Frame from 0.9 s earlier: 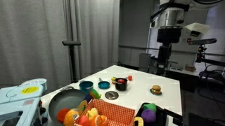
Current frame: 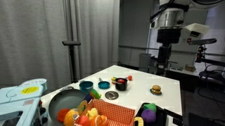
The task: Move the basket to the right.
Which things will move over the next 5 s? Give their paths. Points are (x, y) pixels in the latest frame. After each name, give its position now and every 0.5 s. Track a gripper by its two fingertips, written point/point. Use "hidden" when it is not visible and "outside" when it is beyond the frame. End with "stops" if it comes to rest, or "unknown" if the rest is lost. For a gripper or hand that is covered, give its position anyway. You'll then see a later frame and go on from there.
gripper: (164, 67)/(161, 73) (164, 67)/(161, 73) (163, 67)/(159, 73) (149, 69)/(144, 75) (135, 77)/(130, 84) (131, 81)/(125, 89) (129, 84)/(122, 92) (121, 93)/(114, 102) (117, 100)/(110, 110) (116, 104)/(111, 113) (114, 105)/(112, 108)

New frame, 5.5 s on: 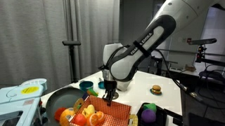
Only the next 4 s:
red checkered basket of toy fruit: (101, 116) (99, 109) (100, 101) (107, 95) (111, 93) (115, 96) (118, 100) (118, 102) (118, 103)
large grey frying pan: (67, 107) (67, 108) (69, 110) (74, 116) (76, 118) stops
plush pineapple: (69, 117) (67, 115) (72, 115) (84, 118) (89, 119) stops
green cup: (91, 94) (85, 93) (75, 97) (76, 109) (76, 115) stops
dark purple plush toy: (86, 98) hidden hidden (86, 107) stops
gripper: (110, 104)/(108, 106) (108, 97)/(107, 99) (110, 91)/(108, 92) (118, 86)/(115, 87) (126, 86)/(123, 86) (130, 91)/(128, 90) (136, 94)/(132, 94) stops

